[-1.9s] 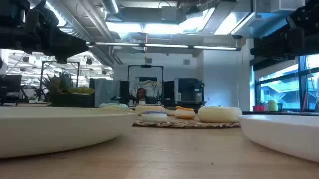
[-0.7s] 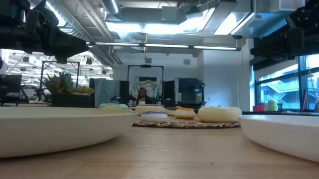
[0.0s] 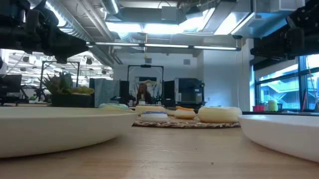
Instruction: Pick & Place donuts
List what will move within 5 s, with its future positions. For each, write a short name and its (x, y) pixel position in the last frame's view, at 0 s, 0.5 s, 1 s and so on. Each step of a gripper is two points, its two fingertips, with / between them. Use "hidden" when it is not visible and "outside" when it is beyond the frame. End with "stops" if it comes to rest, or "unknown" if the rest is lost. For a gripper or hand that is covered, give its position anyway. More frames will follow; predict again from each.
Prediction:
robot's right gripper: (251, 49)/(251, 50) (251, 49)/(251, 50) (251, 48)/(251, 50) (252, 43)/(251, 49) (252, 41)/(251, 48) (253, 20)/(252, 28) (232, 41)/(236, 47) (214, 85)/(221, 89) (217, 108)/(224, 110) (216, 110)/(219, 111) (214, 96)/(215, 96)

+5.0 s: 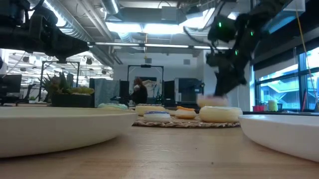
large pink frosted donut: (213, 101) (238, 59) (271, 74) (295, 107) (298, 114) (296, 123) stops
large white frosted donut: (221, 114) (221, 114) (221, 114) (221, 114) (221, 114) (221, 114) (221, 114) (220, 115) (230, 108) (258, 90) (286, 73)
robot's right gripper: (214, 96)/(215, 96) (238, 60)/(238, 61) (266, 78)/(265, 80) (300, 112)/(299, 115) (301, 113)/(298, 119) (287, 82)/(282, 99) (232, 92)/(235, 95) (226, 109)/(230, 110) (225, 118)/(229, 118) (227, 107)/(227, 107) (294, 65)/(294, 65)

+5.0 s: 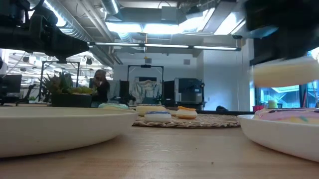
robot's left gripper: (89, 49)/(87, 46) (89, 49)/(87, 46) (89, 49)/(87, 46) (89, 49)/(87, 46) (89, 49)/(87, 46) (91, 48)/(89, 44) (117, 50)/(117, 47) (136, 69)/(134, 66) (130, 77)/(126, 76) (124, 94)/(124, 94) (123, 114)/(124, 116)
robot's right gripper: (294, 65)/(294, 65) outside outside outside (299, 88)/(302, 88) (243, 81)/(248, 78) (215, 86)/(217, 84) (195, 71)/(196, 72) (191, 63)/(193, 65) (189, 56)/(191, 59) (188, 46)/(188, 51)

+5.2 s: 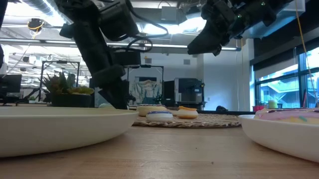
small chocolate sprinkle donut: hidden hidden hidden hidden (129, 105) (102, 70) (67, 95) (48, 116) (49, 116) (56, 121) (56, 121)
robot's left gripper: (125, 114)/(126, 115) (126, 114)/(127, 114) (127, 113)/(127, 114) (126, 114)/(126, 115) (130, 103)/(130, 103) (103, 72)/(103, 72) (65, 81)/(65, 81) (57, 116)/(57, 116) (60, 114)/(57, 114) (69, 105)/(63, 105) (143, 66)/(147, 62)
robot's right gripper: (188, 46)/(188, 51) (193, 41)/(192, 47) (194, 40)/(192, 46) (194, 41)/(192, 46) (195, 42)/(193, 47) (195, 43)/(194, 48) stops

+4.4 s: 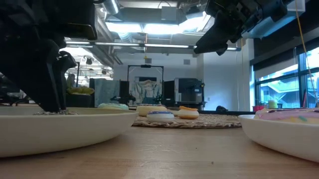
small blue frosted donut: (160, 117) (160, 117) (160, 117) (160, 117) (160, 117) (160, 118) (161, 118) (147, 81) (62, 63) (9, 101) (5, 111)
robot's left gripper: (64, 112)/(58, 113) (130, 72)/(133, 68) (162, 59)/(167, 54) (162, 80)/(166, 78) (158, 112)/(164, 111) (158, 115)/(163, 115) (160, 115)/(160, 115) (146, 80)/(146, 80) (68, 64)/(68, 64) (2, 99)/(2, 99) (18, 106)/(17, 106)
robot's right gripper: (196, 44)/(195, 50) (196, 44)/(195, 50) (204, 55)/(202, 60) (205, 56)/(203, 61) (204, 55)/(203, 61) (204, 55)/(203, 61) (204, 55)/(203, 61) (205, 56)/(204, 62) (205, 56)/(203, 61) (203, 53)/(202, 59) (202, 52)/(201, 58)

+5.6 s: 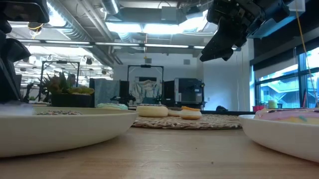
large chocolate frosted donut: (152, 110) (152, 110) (152, 110) (152, 110) (152, 110) (152, 110) (152, 110) (154, 111) (152, 110) (153, 90) (160, 61)
robot's left gripper: (19, 106)/(16, 106) (15, 104)/(8, 105) (90, 81)/(92, 81) (111, 43)/(112, 42) outside outside outside outside outside stops
robot's right gripper: (202, 52)/(201, 58) (202, 52)/(201, 58) (195, 42)/(194, 49) (177, 14)/(177, 24) (154, 52)/(159, 60) (149, 89)/(155, 91) (152, 104)/(158, 104) (153, 107)/(158, 108) (154, 107)/(155, 107) (146, 89)/(146, 90) (193, 30)/(193, 31)

